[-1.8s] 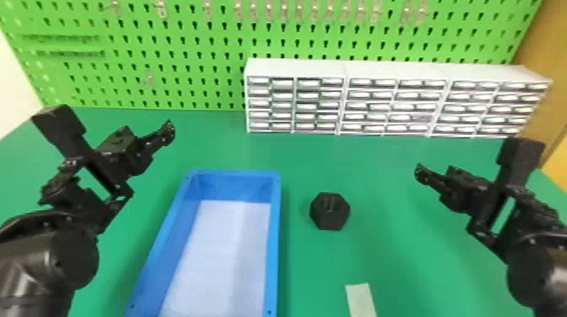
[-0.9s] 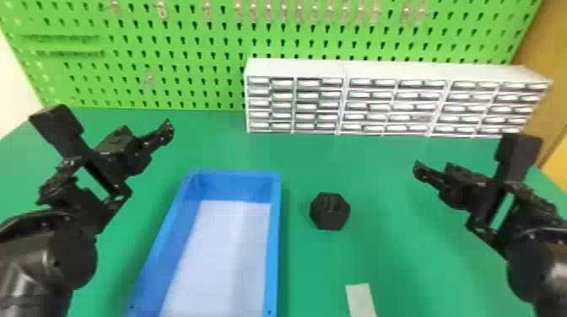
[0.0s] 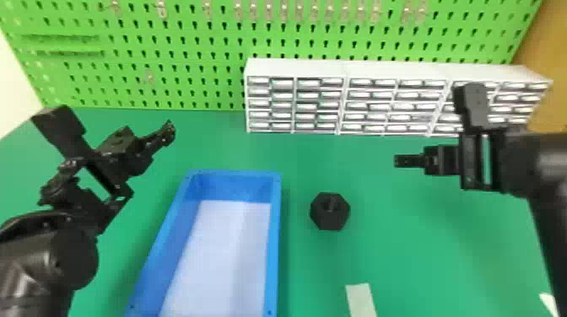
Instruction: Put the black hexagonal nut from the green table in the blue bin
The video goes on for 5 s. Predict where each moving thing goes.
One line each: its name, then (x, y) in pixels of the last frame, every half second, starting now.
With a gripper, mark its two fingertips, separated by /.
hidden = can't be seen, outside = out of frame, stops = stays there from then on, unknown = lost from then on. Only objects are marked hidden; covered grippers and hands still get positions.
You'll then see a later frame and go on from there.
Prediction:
robot's left gripper: (136, 126)/(174, 120) (142, 126)/(179, 122) (144, 129)/(181, 124) (146, 126)/(183, 122) (146, 126)/(183, 121) (147, 126)/(184, 122) stops
robot's right gripper: (395, 158)/(422, 157) (376, 172)/(402, 168) (373, 175)/(397, 172) (342, 181)/(364, 176) (332, 188)/(353, 182) (333, 192)/(355, 186) (335, 196)/(356, 190) (334, 200)/(355, 194) (334, 202)/(355, 196) (334, 207)/(355, 200) (334, 211)/(354, 204)

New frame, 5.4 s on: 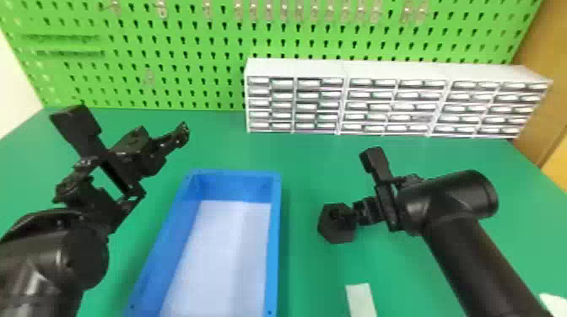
black hexagonal nut: (337, 223) (338, 220) (337, 213) (337, 206) (337, 199) (329, 166) (322, 133) (309, 111) (271, 133) (234, 156) (230, 186)
robot's left gripper: (152, 126)/(188, 122) (152, 126)/(189, 122) (152, 126)/(188, 122) (152, 126)/(188, 122) (151, 127)/(187, 123) (149, 128)/(185, 124) (147, 130)/(183, 126) (144, 133)/(181, 129) (140, 136)/(177, 131) stops
robot's right gripper: (334, 216)/(352, 209) (336, 214)/(347, 210) (335, 215)/(344, 211) (335, 214)/(343, 211) (343, 191)/(348, 188) (358, 145)/(364, 142) (351, 103)/(357, 101) (316, 101)/(322, 101) (251, 134)/(256, 133) (228, 153)/(233, 152) (222, 159)/(234, 156)

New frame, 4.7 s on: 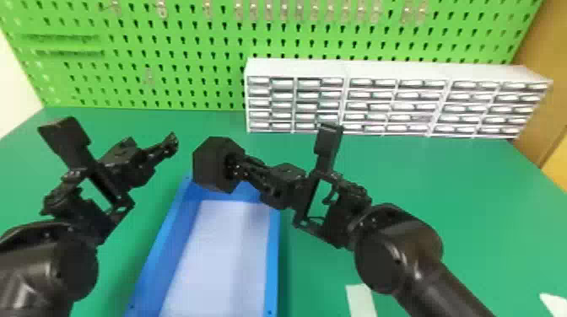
black hexagonal nut: (219, 165) (237, 200) (220, 219) stops
robot's left gripper: (140, 137)/(177, 132) (140, 136)/(178, 132) (141, 137)/(178, 132) (140, 137)/(178, 132) (138, 138)/(176, 134) (136, 140)/(173, 135) (134, 143)/(172, 137) (135, 143)/(172, 138) (134, 144)/(171, 138) (130, 147)/(168, 141) (128, 147)/(166, 141)
robot's right gripper: (224, 156)/(230, 155) (220, 163)/(240, 157) (222, 165)/(243, 159) (277, 153)/(299, 146) (365, 162)/(390, 157) (446, 172)/(478, 170) (487, 179)/(524, 179) (487, 187)/(525, 187) (493, 197)/(531, 199) (490, 201)/(527, 204) (481, 197)/(517, 199)

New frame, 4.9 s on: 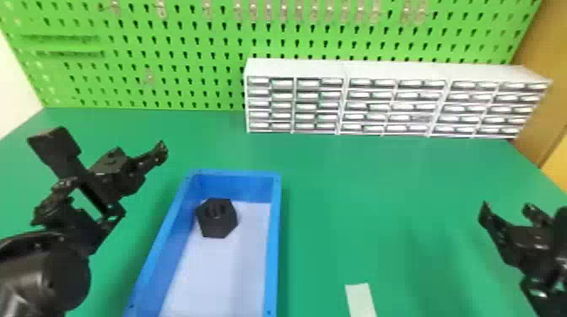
robot's right gripper: (485, 199)/(522, 201) (473, 193)/(508, 195) (461, 193)/(491, 196) (477, 185)/(507, 189) (472, 175)/(502, 179) (458, 170)/(487, 173) (453, 171)/(482, 174) stops

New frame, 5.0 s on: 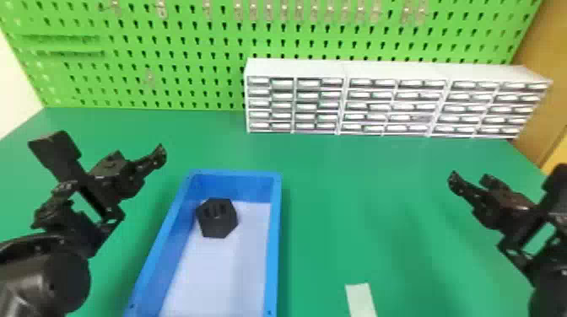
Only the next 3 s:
robot's right gripper: (450, 170)/(478, 172) (449, 169)/(477, 171) (436, 170)/(462, 172) (401, 161)/(426, 161) (390, 165)/(414, 164) stops

